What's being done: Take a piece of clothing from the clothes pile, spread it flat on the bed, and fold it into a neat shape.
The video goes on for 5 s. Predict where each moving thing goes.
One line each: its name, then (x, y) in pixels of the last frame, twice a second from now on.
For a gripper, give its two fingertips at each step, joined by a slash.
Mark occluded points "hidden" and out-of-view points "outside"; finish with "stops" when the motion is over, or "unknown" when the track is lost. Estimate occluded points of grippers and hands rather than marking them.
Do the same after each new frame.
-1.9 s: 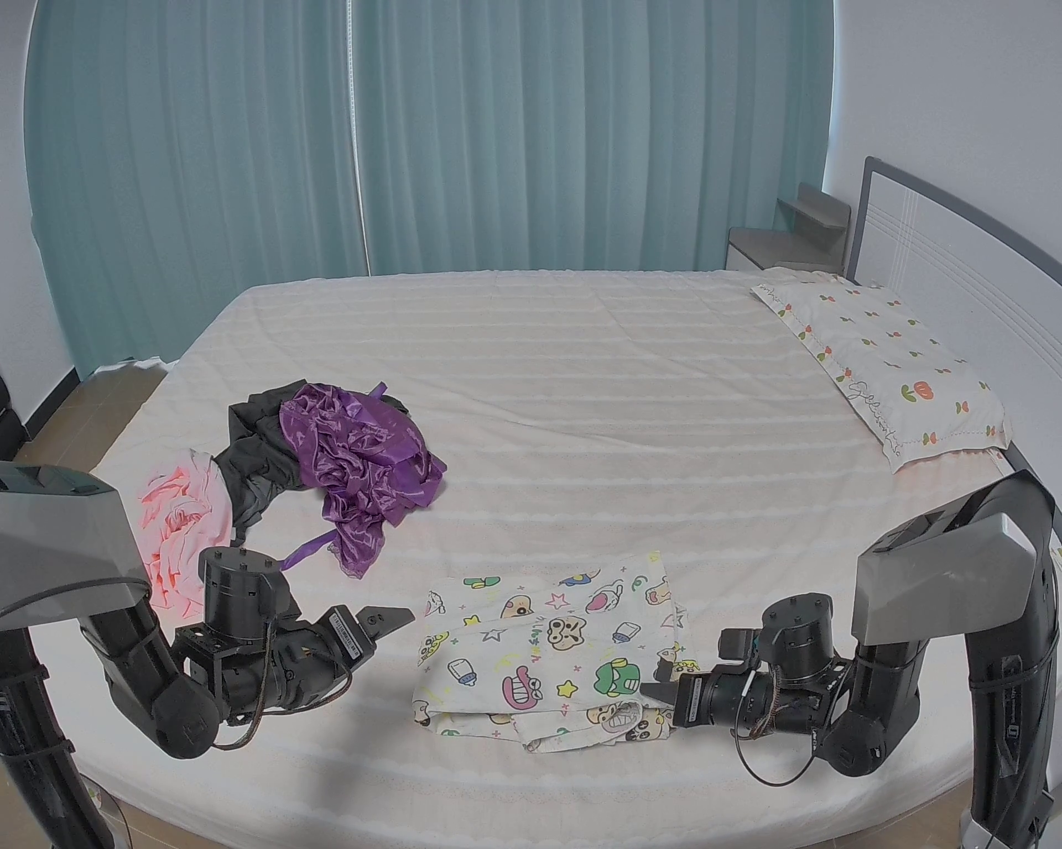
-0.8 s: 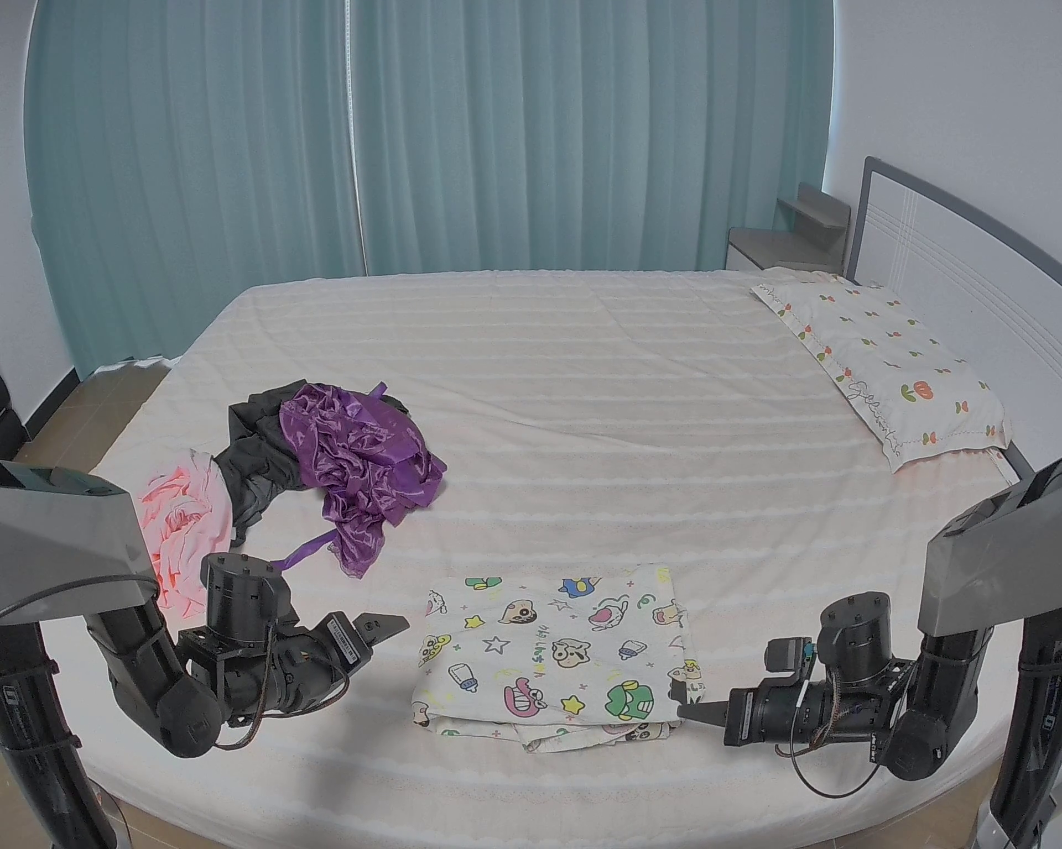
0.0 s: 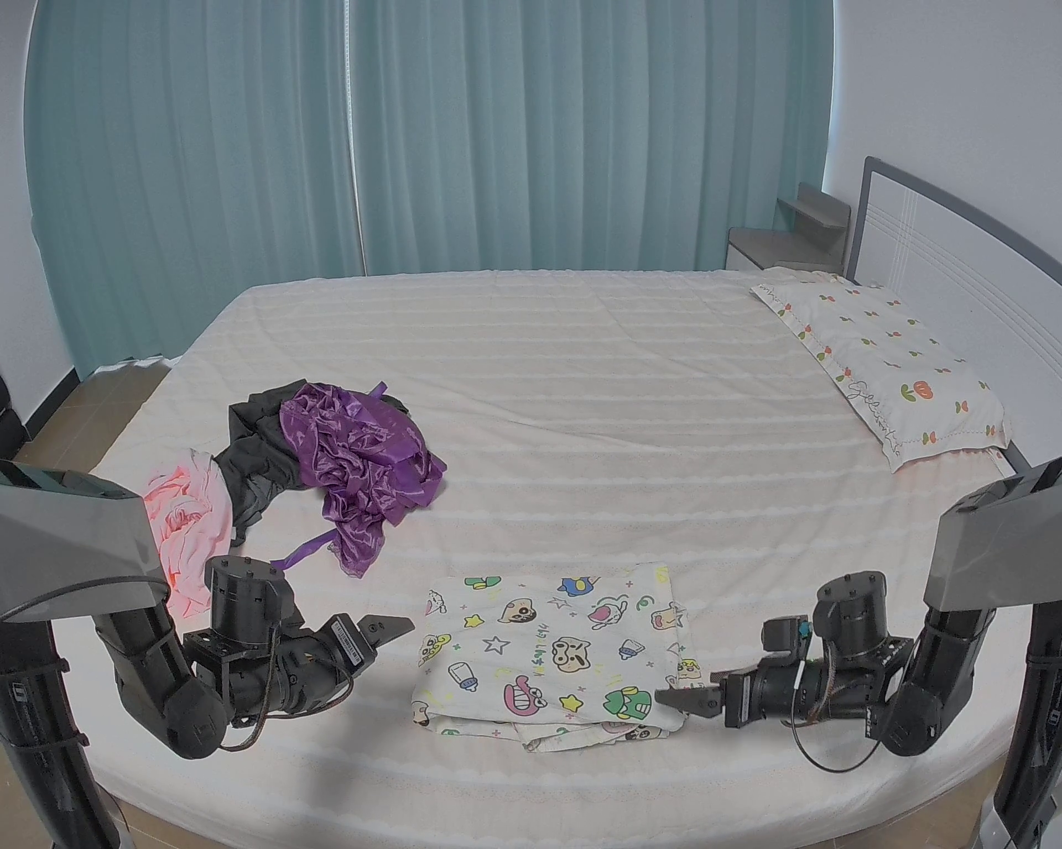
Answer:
robot's right gripper: (656, 684)/(711, 669) (631, 564)/(684, 574) (624, 567)/(673, 577) (662, 574)/(664, 575) (677, 574)/(679, 575) (660, 570)/(705, 588) (651, 640)/(707, 653) (651, 687)/(710, 680) (646, 697)/(692, 688) (677, 696)/(680, 695) (695, 711)/(698, 711)

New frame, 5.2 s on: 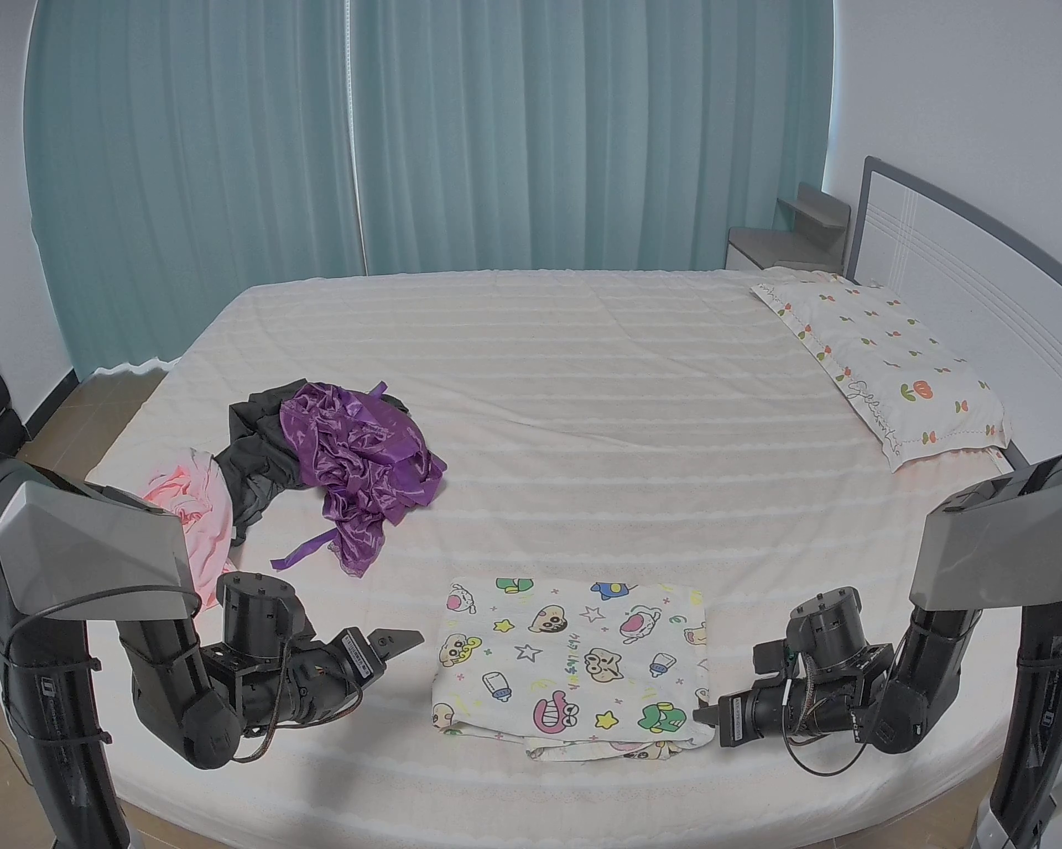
robot's left gripper: (367, 680)/(418, 638) (370, 671)/(424, 631) (404, 638)/(467, 611) (438, 647)/(505, 632) (457, 650)/(498, 641) (473, 644)/(478, 643) (475, 644)/(480, 642) (475, 642)/(480, 640) (477, 631)/(482, 630) stops
robot's right gripper: (697, 713)/(699, 712) (667, 713)/(728, 697) (648, 677)/(707, 670) (615, 687)/(675, 676) (599, 680)/(658, 672) (631, 671)/(635, 670) (634, 663)/(638, 663) (634, 661)/(638, 661) (633, 657)/(637, 657) (637, 654)/(641, 654) (641, 653)/(645, 653)

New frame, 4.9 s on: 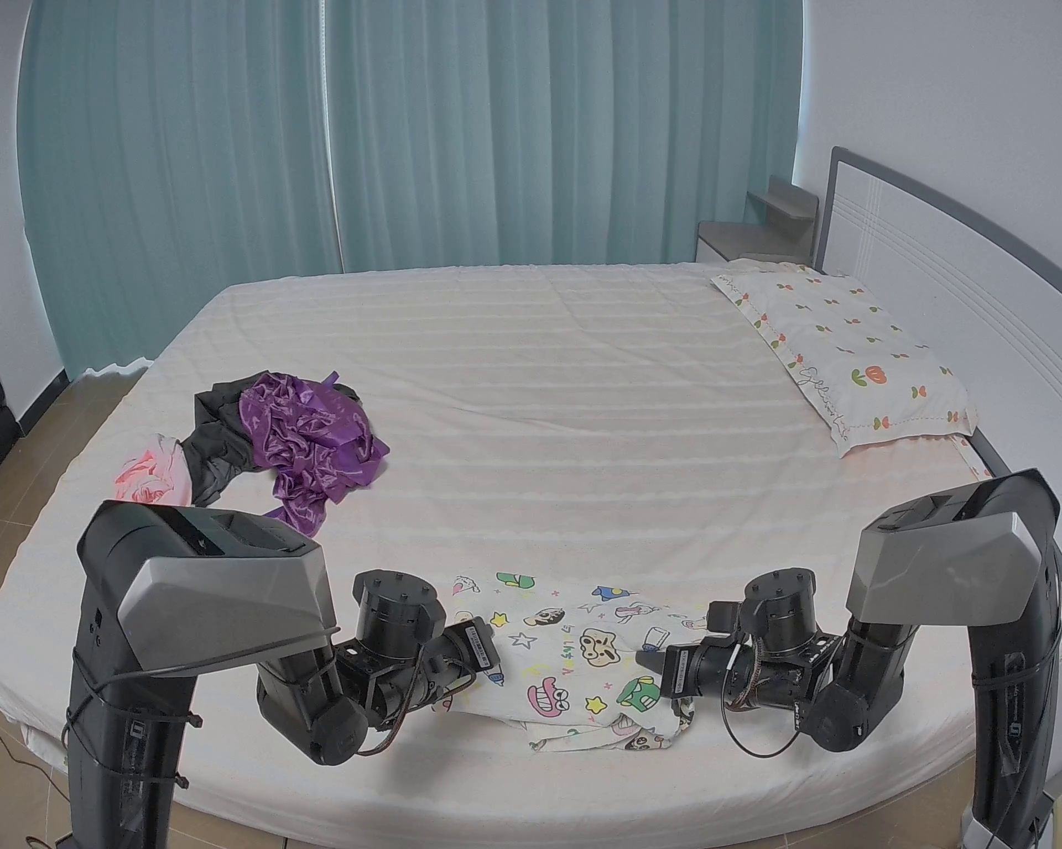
robot's left gripper: (481, 631)/(486, 629) (482, 630)/(487, 629) (481, 631)/(486, 629) (462, 637)/(493, 628) (429, 637)/(490, 609) (417, 669)/(470, 665) (415, 689)/(470, 714) (441, 709)/(477, 727) (455, 732)/(458, 733) stops
robot's right gripper: (641, 653)/(645, 653) (643, 652)/(647, 652) (644, 651)/(648, 651) (627, 662)/(666, 660) (639, 713)/(700, 698) (643, 721)/(701, 702) stops

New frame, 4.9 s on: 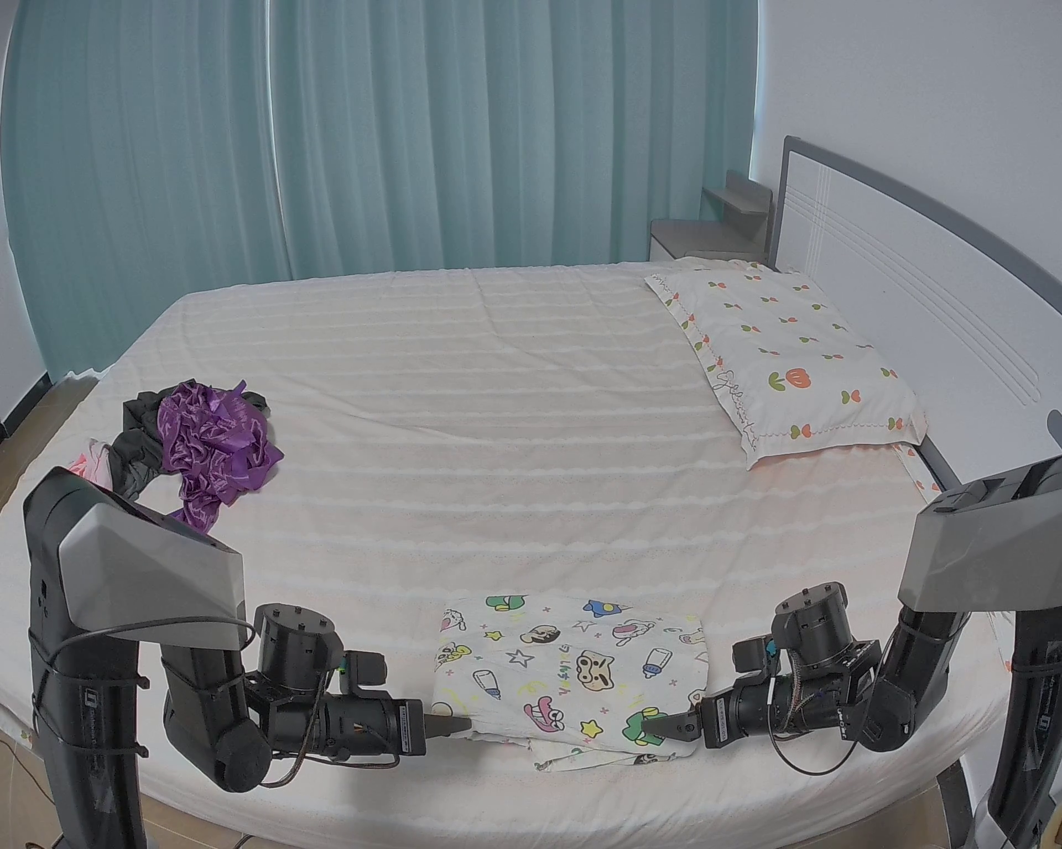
robot's left gripper: (463, 724)/(466, 724) (446, 742)/(449, 743) (411, 720)/(468, 737) (403, 634)/(465, 613) (432, 640)/(495, 628) (449, 609)/(452, 608) (444, 595)/(447, 594) (409, 609)/(469, 586) (410, 595)/(459, 558) stops
robot's right gripper: (645, 722)/(703, 701) (645, 722)/(703, 701) (645, 723)/(703, 702) (645, 722)/(703, 701) (644, 723)/(702, 702) (644, 724)/(702, 703) (644, 723)/(702, 702) (653, 694)/(711, 676) (635, 592)/(689, 606) (631, 612)/(687, 629) (659, 615)/(661, 616)

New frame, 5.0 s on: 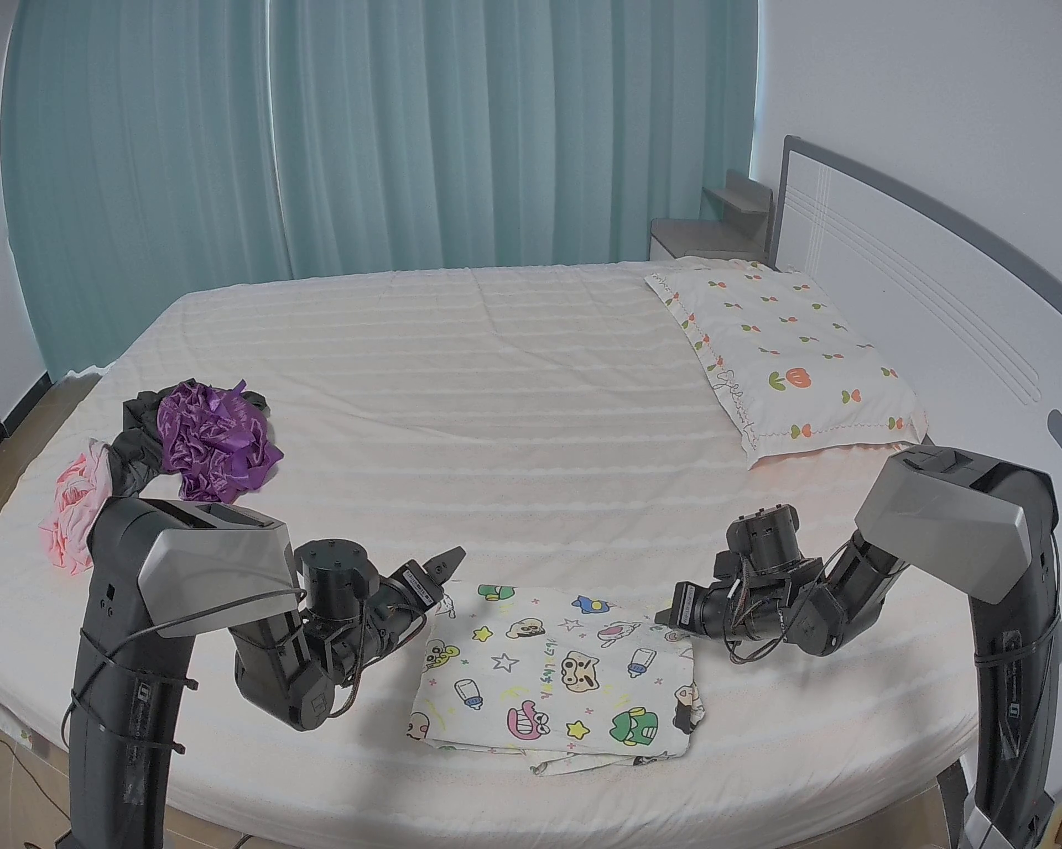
robot's left gripper: (411, 590)/(459, 552) (411, 590)/(458, 553) (411, 591)/(459, 554) (411, 592)/(458, 554) (407, 588)/(454, 550) (399, 584)/(446, 545) (401, 585)/(448, 546) (381, 521)/(440, 491) (285, 477)/(351, 441) (154, 568)/(220, 566) (34, 612)/(94, 629)
robot's right gripper: (659, 615)/(661, 616) (666, 586)/(668, 587) (669, 590)/(672, 591) (653, 549)/(709, 573) (585, 611)/(650, 628) (589, 660)/(659, 663) (591, 655)/(662, 657) (645, 548)/(720, 562) (777, 522)/(846, 528) (893, 566)/(959, 543) (985, 595)/(1049, 571)

